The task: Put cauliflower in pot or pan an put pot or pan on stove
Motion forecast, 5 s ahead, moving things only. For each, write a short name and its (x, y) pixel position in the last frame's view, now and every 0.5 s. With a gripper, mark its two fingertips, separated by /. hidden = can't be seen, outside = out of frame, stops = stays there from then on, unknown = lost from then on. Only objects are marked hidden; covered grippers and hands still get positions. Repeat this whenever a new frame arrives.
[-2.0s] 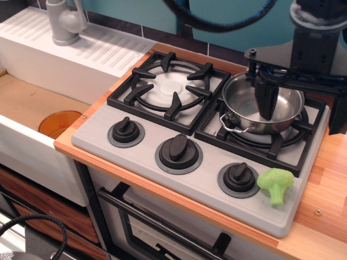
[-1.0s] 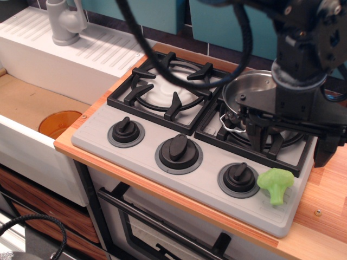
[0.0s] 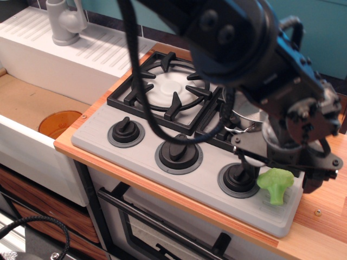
green toy cauliflower: (276, 185) (283, 187) (290, 190) (297, 159) (307, 105) (285, 82) (267, 96) (280, 110) stops
black robot gripper: (253, 178)/(307, 193) (260, 184)/(306, 197) (268, 189)/(311, 200) (275, 158)/(319, 168) (283, 105)/(331, 113) (263, 79)/(305, 85) (244, 72)/(287, 78) (256, 74)/(304, 82) (230, 34)/(277, 44) (214, 53)/(256, 63) (199, 88)/(237, 98)

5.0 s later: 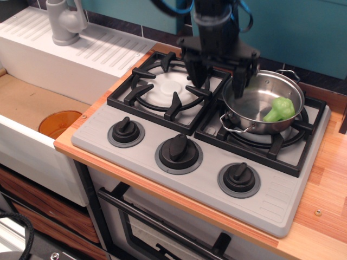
green toy cauliflower: (280, 110) (281, 111) (287, 113) (289, 131) (294, 117) (255, 67) (213, 55) (193, 65) (179, 76) (180, 83) (182, 84)
steel pot with two handles: (262, 102) (263, 103) (269, 106) (273, 119) (278, 105) (240, 60) (200, 49) (183, 58) (171, 69) (171, 76) (172, 77)
black robot gripper: (199, 88)/(237, 98) (206, 102)/(241, 111) (223, 113)/(239, 116) (226, 120)/(239, 121) (228, 98)/(241, 101) (195, 52)/(208, 57) (167, 47)/(175, 50) (153, 57)/(162, 61) (142, 67)/(151, 72) (139, 64)/(157, 69) (138, 48)/(172, 53)

